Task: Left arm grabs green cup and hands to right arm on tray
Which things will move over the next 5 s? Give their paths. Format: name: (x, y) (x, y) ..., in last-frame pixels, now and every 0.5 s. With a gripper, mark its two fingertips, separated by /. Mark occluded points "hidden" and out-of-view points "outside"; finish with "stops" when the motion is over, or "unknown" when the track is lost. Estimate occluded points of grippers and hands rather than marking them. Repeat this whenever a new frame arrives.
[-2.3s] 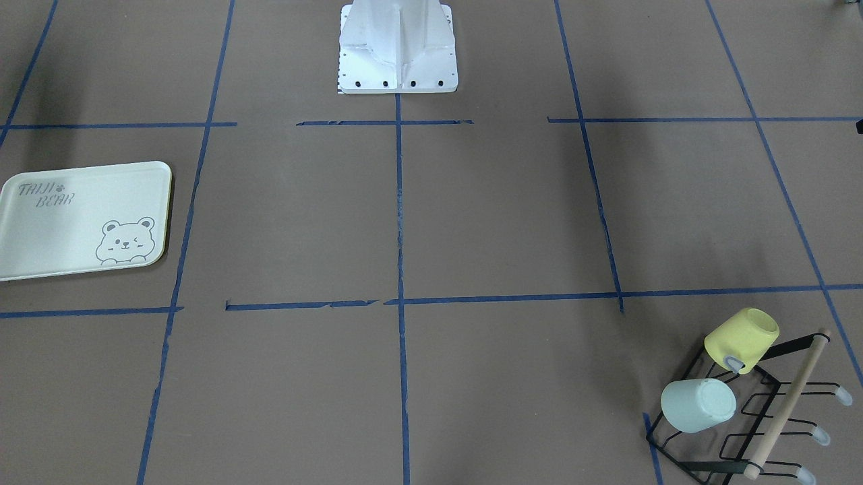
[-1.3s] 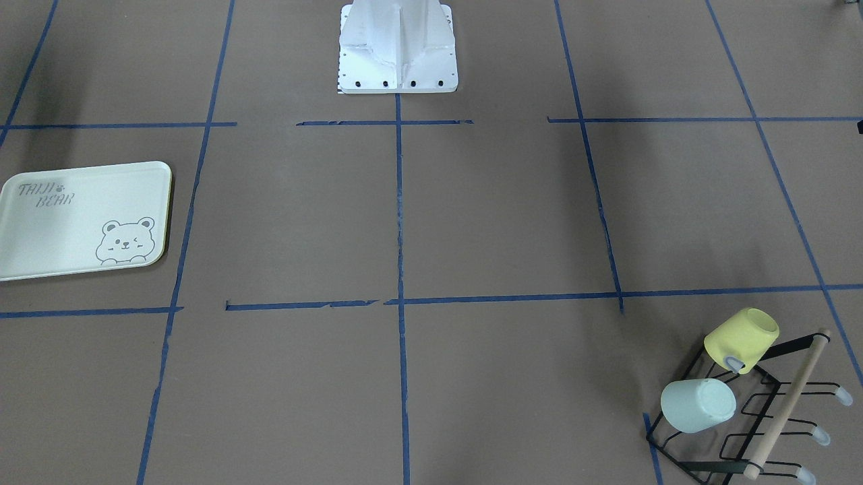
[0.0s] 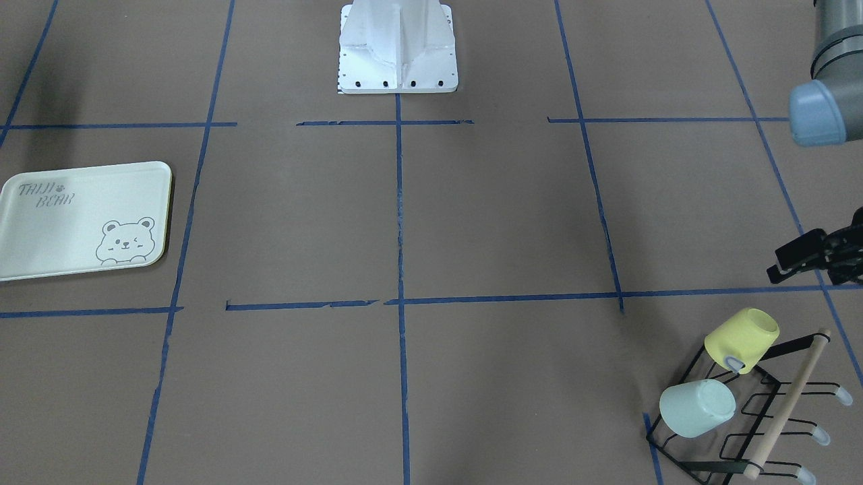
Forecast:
pale green cup: (697, 406) (697, 406) (697, 406) (700, 403) (721, 386) (741, 369) (657, 301) (533, 229) (401, 160) (394, 121) (387, 81)
robot's left gripper: (828, 278)/(772, 276) (778, 348)/(719, 354) (750, 384)/(691, 393) (737, 398)/(680, 406) (729, 403)/(681, 410) (776, 371)/(731, 377) (709, 297)/(666, 304) (534, 202)/(498, 206) (428, 157)/(398, 154) (391, 135)/(369, 123) (399, 97)/(390, 81)
robot's right gripper: outside outside outside outside outside outside outside (86, 157)/(42, 181) (223, 129)/(189, 157) (296, 64)/(276, 101) (322, 11)/(315, 58)

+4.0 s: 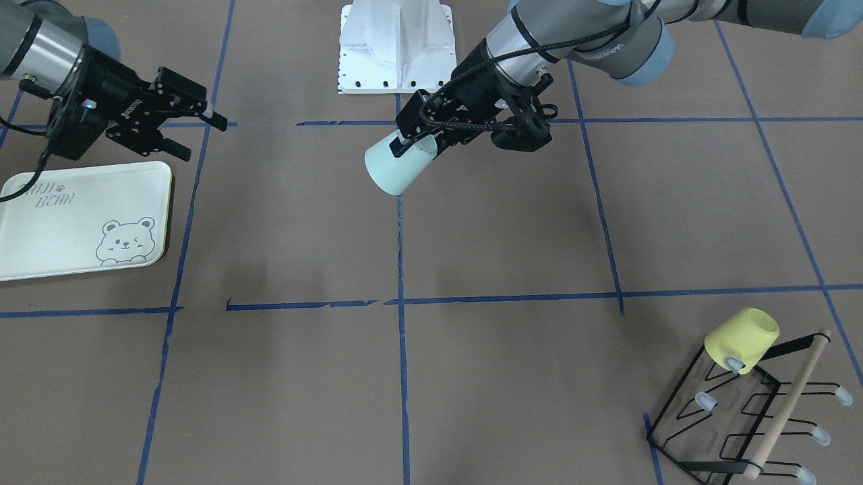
pale green cup: (401, 160) (394, 121) (387, 81) (381, 46) (380, 40) (379, 34) (378, 29) (381, 27) (301, 93) (206, 169) (131, 214)
robot's left gripper: (428, 157)/(398, 154) (391, 135)/(369, 123) (399, 97)/(390, 81) (395, 56)/(391, 39) (392, 49)/(390, 32) (390, 47)/(388, 30) (390, 46)/(389, 28) (407, 57)/(407, 34) (454, 121)/(459, 102) (505, 202)/(491, 194) (549, 231)/(526, 231)
robot's right gripper: (223, 129)/(189, 157) (296, 64)/(276, 101) (322, 11)/(315, 58) outside/(334, 43) outside/(351, 31) outside/(369, 21) outside/(380, 8) (379, 1)/(379, 4) (346, 49)/(345, 51) (235, 158)/(234, 159) (118, 221)/(117, 221)

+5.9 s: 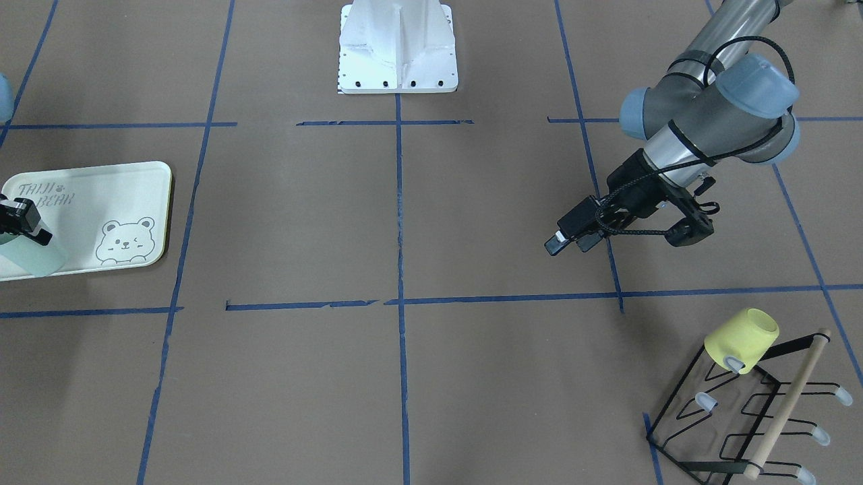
pale green cup: (27, 248) (39, 232) (51, 215) (60, 207) (66, 208) stops
robot's left gripper: (578, 248)/(549, 251) (605, 259)/(573, 263) (622, 255)/(591, 259) (625, 252)/(594, 256) (624, 251)/(593, 255) (638, 238)/(607, 240) (747, 206)/(707, 200) outside/(836, 169) outside outside/(852, 118) outside/(851, 119)
robot's right gripper: (48, 241)/(46, 241) (54, 213)/(51, 213) (72, 198)/(70, 198) (76, 199)/(74, 199) (87, 199)/(73, 201) (59, 185)/(5, 191) outside outside outside outside outside

